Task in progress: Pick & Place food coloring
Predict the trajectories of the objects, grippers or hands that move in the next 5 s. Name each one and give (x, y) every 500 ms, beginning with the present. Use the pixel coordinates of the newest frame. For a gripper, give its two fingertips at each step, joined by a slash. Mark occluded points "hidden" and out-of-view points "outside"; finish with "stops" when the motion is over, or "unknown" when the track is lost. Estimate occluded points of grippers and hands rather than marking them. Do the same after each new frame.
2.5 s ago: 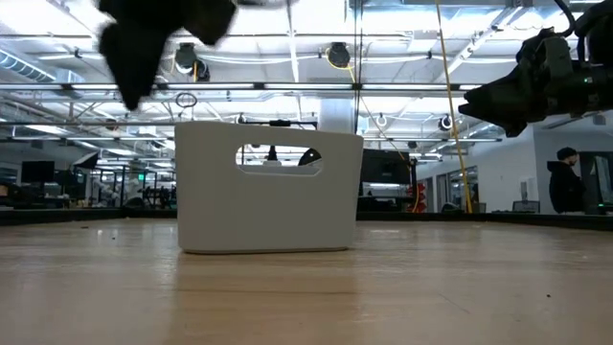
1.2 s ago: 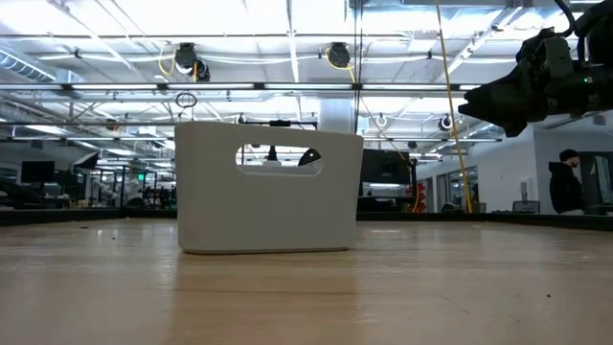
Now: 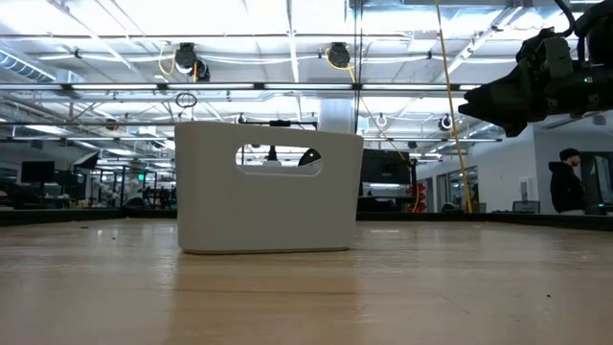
small dark food coloring bottle: hidden hidden hidden (44, 105) (161, 105) (257, 146) hidden hidden hidden hidden hidden
robot's left gripper: outside outside outside outside (202, 94)/(206, 90) (268, 155)/(271, 153) (282, 185)/(285, 184) (278, 201)/(282, 200) (277, 201)/(281, 200) (273, 204)/(278, 203) (273, 204)/(279, 204)

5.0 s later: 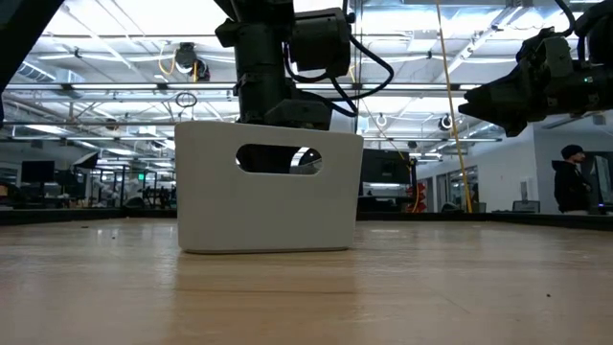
robot's left gripper: (273, 204)/(279, 204) (273, 204)/(279, 203) (270, 204)/(282, 203) (270, 188)/(284, 184) (247, 76)/(258, 66) (196, 84)/(206, 79) (178, 112)/(176, 102) (158, 100)/(150, 88) stops
robot's right gripper: (463, 105)/(460, 113) (463, 105)/(460, 113) (463, 104)/(460, 113) (463, 104)/(460, 113) (463, 105)/(460, 114) (463, 106)/(460, 114) (463, 106)/(460, 114) (463, 105)/(460, 114) (465, 53)/(460, 68) (477, 18)/(469, 37) (438, 27)/(439, 42)

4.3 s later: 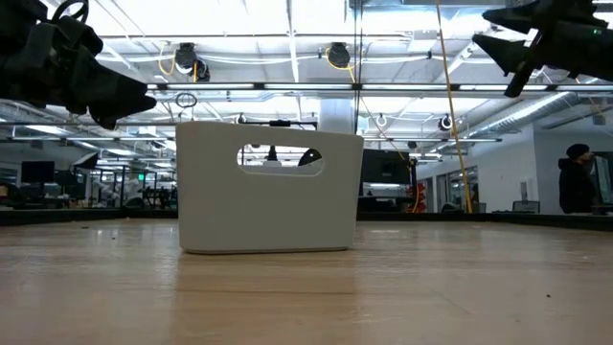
robot's right gripper: (474, 23)/(468, 42) (476, 16)/(471, 35) (340, 65)/(345, 71) (287, 131)/(292, 132) (271, 142)/(279, 143) (266, 157)/(274, 156) (271, 161)/(279, 161) (267, 158)/(275, 159) (265, 157)/(273, 158) (267, 159)/(272, 159) (263, 165)/(268, 165)

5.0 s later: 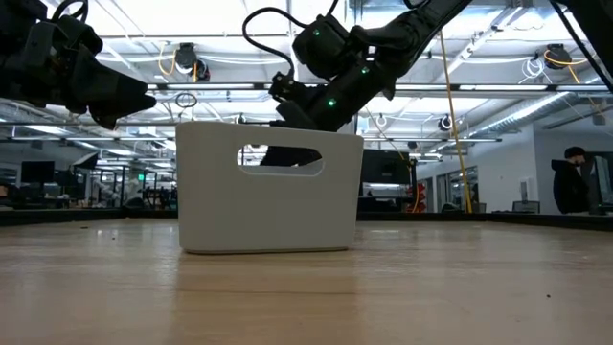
large black food coloring bottle: (272, 190) (275, 152) (283, 149) (291, 145) (299, 141) (298, 159) (292, 167) (297, 170) stops
robot's right gripper: (263, 165)/(268, 165) (266, 130)/(269, 130) (303, 24)/(303, 32) (292, 58)/(289, 66) (287, 115)/(285, 120) (290, 139)/(288, 141) (282, 143)/(281, 146) (286, 141)/(285, 149) (286, 53)/(289, 61) (299, 88)/(305, 91) (280, 152)/(286, 152)

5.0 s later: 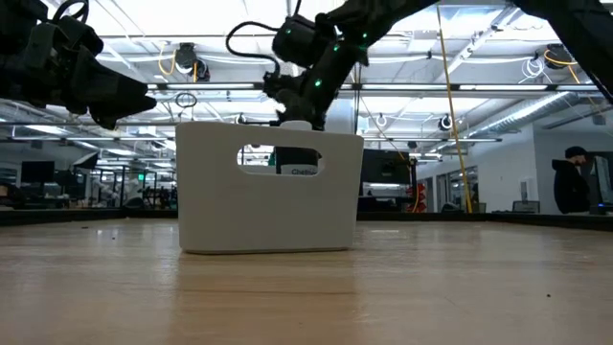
green food coloring bottle: (272, 192) (272, 192) (272, 192) (272, 192) (272, 192) (272, 192) (293, 96) (308, 42) (313, 50) (312, 70) (314, 97)
robot's right gripper: (280, 152)/(286, 152) (271, 164)/(277, 164) (269, 164)/(275, 163) (268, 163)/(274, 162) (266, 173)/(272, 171) (264, 170)/(268, 169) (265, 101)/(267, 103) outside/(313, 7) (319, 22)/(314, 32) (313, 11)/(310, 21) (310, 69)/(307, 77)

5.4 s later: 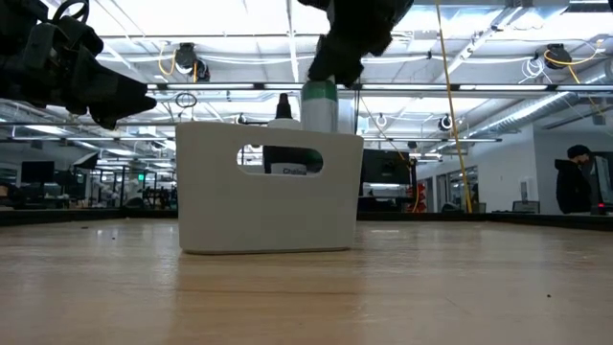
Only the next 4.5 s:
green food coloring bottle: (319, 115) (321, 141) (316, 163) (316, 170) stops
robot's left gripper: (159, 100)/(150, 88) (159, 100)/(150, 87) (159, 100)/(150, 88) (159, 100)/(150, 87) (159, 100)/(150, 88) (159, 100)/(150, 88) (159, 100)/(150, 88) (159, 100)/(150, 88) (159, 100)/(150, 88) (160, 84)/(151, 67)
robot's right gripper: (311, 73)/(307, 83) (314, 101)/(310, 109) (311, 139)/(305, 143) (313, 145)/(307, 148) (316, 148)/(311, 152) (323, 140)/(312, 150) (328, 61)/(317, 81) (406, 73)/(404, 79) (444, 101)/(441, 109) (445, 93)/(440, 101)

